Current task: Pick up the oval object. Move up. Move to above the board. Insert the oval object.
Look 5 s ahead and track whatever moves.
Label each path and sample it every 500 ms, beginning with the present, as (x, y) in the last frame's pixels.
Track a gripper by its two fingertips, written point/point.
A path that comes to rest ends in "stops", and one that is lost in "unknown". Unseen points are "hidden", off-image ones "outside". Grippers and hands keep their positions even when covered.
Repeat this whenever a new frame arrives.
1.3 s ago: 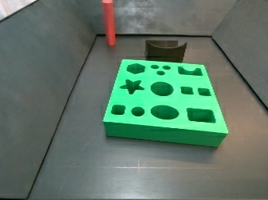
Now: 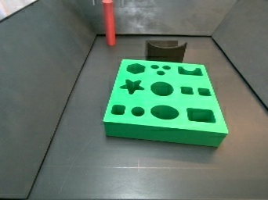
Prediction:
red oval peg: (109, 23) (109, 23) (109, 23) (109, 23) (107, 22) (105, 20) (104, 16) (101, 11) (90, 6) (85, 2) (94, 3)
gripper: (121, 7)/(97, 6) (115, 11)/(91, 10) (118, 15)/(95, 15) (118, 15)/(95, 15) (111, 14)/(101, 14) (109, 14)/(99, 14) (110, 13)/(99, 13) outside outside outside outside

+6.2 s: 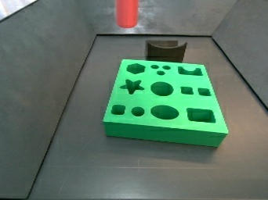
red oval peg: (127, 5) (130, 5) (132, 6) (132, 11) (134, 18) (138, 24) (140, 32) (138, 40) (140, 41) (145, 37) (150, 33)
gripper: outside outside outside outside outside outside (147, 8)/(135, 12) (143, 23)/(132, 28) (148, 18)/(133, 22) (156, 12)/(135, 15) (163, 5)/(138, 8)

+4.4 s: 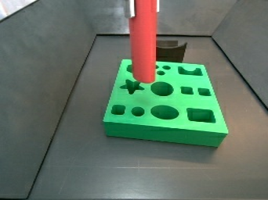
red oval peg: (144, 38) (149, 34) (153, 30) (159, 27) (164, 24) (169, 20) (173, 18) (174, 19) (175, 31) (176, 40) (167, 49)
gripper: (154, 13)/(134, 17) (161, 6)/(137, 9) outside/(142, 1) outside outside outside outside outside (177, 4)/(176, 1) (180, 22)/(174, 18) (170, 40)/(166, 32)

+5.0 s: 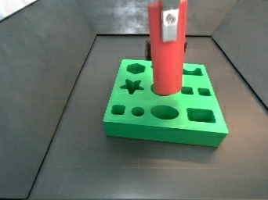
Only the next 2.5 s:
red oval peg: (167, 49) (167, 62) (166, 73) (164, 79) (161, 86) (162, 89)
green board with shaped holes: (164, 101) (164, 101) (164, 101) (163, 101) (160, 99) (159, 98)
gripper: (170, 40)/(166, 32) (174, 55)/(170, 46) (169, 65)/(166, 55) (167, 73)/(164, 62) (162, 79)/(159, 67) (166, 88)/(162, 74)

